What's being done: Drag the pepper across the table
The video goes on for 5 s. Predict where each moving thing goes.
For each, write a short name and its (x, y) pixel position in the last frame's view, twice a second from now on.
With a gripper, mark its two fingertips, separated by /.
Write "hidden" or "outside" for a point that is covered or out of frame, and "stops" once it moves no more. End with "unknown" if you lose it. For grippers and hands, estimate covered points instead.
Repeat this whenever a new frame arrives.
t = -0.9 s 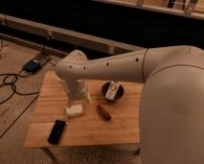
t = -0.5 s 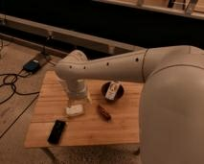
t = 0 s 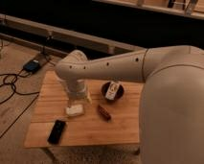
dark red pepper: (104, 113) (104, 113) (104, 113) (104, 113) (104, 113) (104, 113) (104, 113) (104, 113) (105, 113) (106, 114) (110, 115)
robot's right gripper: (71, 108)/(91, 106) (71, 108)/(91, 106) (71, 108)/(91, 106) (72, 108)/(91, 106) (79, 112)/(98, 108) (89, 115)/(107, 112) (93, 116)/(110, 113) (96, 117)/(113, 114) (100, 119)/(112, 116) (104, 119)/(110, 118) (108, 120)/(114, 119)

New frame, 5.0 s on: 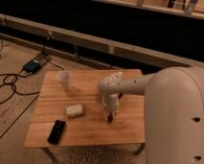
dark red pepper: (110, 115) (111, 112) (107, 111) (99, 113) (97, 120) (101, 125) (106, 129) (111, 131) (116, 133) (122, 134) (122, 134)
robot's right gripper: (108, 120)/(114, 119) (112, 118)/(118, 118) (105, 115)/(110, 113) (96, 118)/(101, 116) (96, 126)/(101, 123) (100, 130)/(105, 128) (104, 135)/(110, 132) (111, 137)/(117, 135) (116, 139)/(123, 137) (119, 140)/(127, 138) (114, 140)/(134, 136)

